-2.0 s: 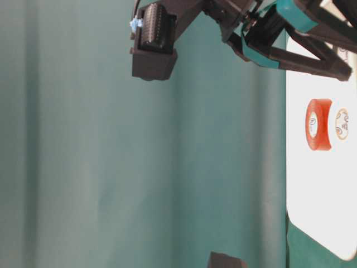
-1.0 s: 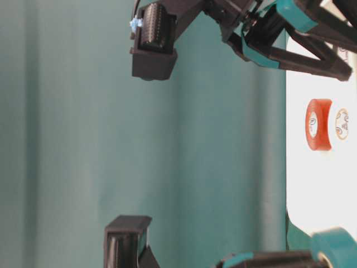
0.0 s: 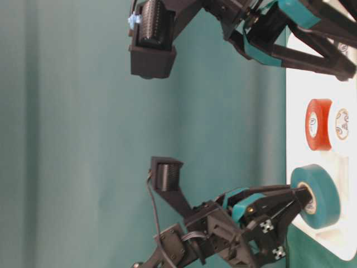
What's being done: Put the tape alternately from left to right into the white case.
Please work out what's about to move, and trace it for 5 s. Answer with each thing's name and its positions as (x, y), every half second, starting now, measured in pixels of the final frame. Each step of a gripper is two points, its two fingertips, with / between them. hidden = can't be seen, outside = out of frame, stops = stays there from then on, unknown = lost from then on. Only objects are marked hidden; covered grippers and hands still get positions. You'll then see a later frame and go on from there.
teal tape roll: (315, 196) (331, 190) (340, 187) stops
left gripper: (301, 190)/(311, 194) (302, 187)/(323, 194) (304, 188)/(333, 199) (307, 195)/(339, 211) (310, 202)/(345, 223) (317, 209)/(350, 234) (328, 215)/(352, 244) (339, 222)/(355, 254) (344, 224)/(356, 256) (341, 219)/(356, 250) (341, 219)/(356, 251)
right gripper: (354, 74)/(356, 44) (354, 74)/(356, 44) (354, 74)/(356, 44) (354, 74)/(356, 44) (354, 74)/(356, 44) (354, 68)/(356, 40) (355, 54)/(356, 31) (356, 40)/(356, 22) (356, 31)/(356, 17) outside outside

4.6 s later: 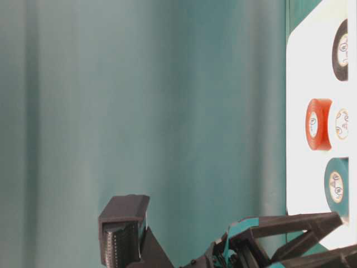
yellow tape roll: hidden hidden hidden hidden hidden hidden hidden hidden (343, 30) (320, 59) (302, 64)
right gripper: outside outside outside outside outside outside outside outside (332, 40)/(342, 28) (301, 68)/(312, 62) (288, 66)/(297, 65)

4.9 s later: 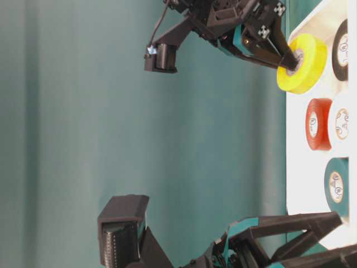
yellow tape roll: (302, 64) (303, 63) (314, 65) (321, 68) stops
left gripper: (341, 219)/(356, 251) (341, 219)/(356, 251) (341, 219)/(356, 251) (341, 219)/(356, 251) (341, 219)/(356, 251) (341, 219)/(356, 251) (348, 220)/(356, 255) (355, 221)/(356, 259) (356, 217)/(356, 262) outside outside
right gripper: (287, 66)/(297, 65) (289, 64)/(299, 64) (291, 63)/(302, 65) (291, 62)/(305, 64) (282, 58)/(304, 56) (293, 47)/(324, 32) (301, 43)/(336, 21) (308, 40)/(345, 15) (309, 41)/(346, 15) (313, 41)/(350, 16) (315, 42)/(353, 17)

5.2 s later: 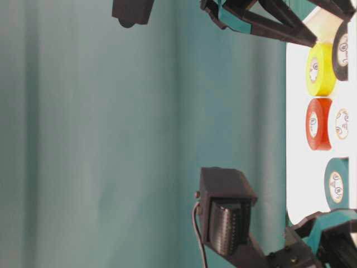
blue tape roll: hidden hidden hidden (352, 203) (326, 191) (297, 189) (290, 188) (294, 183) (314, 181) stops
left gripper: outside outside outside (351, 220)/(356, 239) (323, 194)/(347, 200) (296, 189)/(313, 191) (290, 187)/(305, 188) (292, 182)/(306, 182) (289, 181)/(308, 183) (291, 182)/(317, 186) (302, 184)/(331, 197)

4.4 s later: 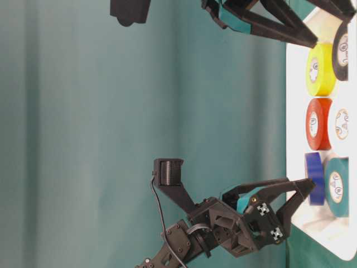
left gripper: (289, 181)/(315, 184) (300, 184)/(329, 195) (311, 186)/(343, 206) (321, 188)/(356, 217) (321, 195)/(356, 223) (315, 208)/(355, 238) (302, 217)/(341, 248) (292, 236)/(326, 267) (278, 260)/(311, 267) outside outside
right gripper: (316, 43)/(353, 18) (318, 42)/(354, 16) (320, 41)/(355, 15) (321, 40)/(356, 13) (321, 41)/(356, 15) (320, 41)/(356, 15) (311, 26)/(344, 0) (305, 14)/(338, 0) outside outside outside

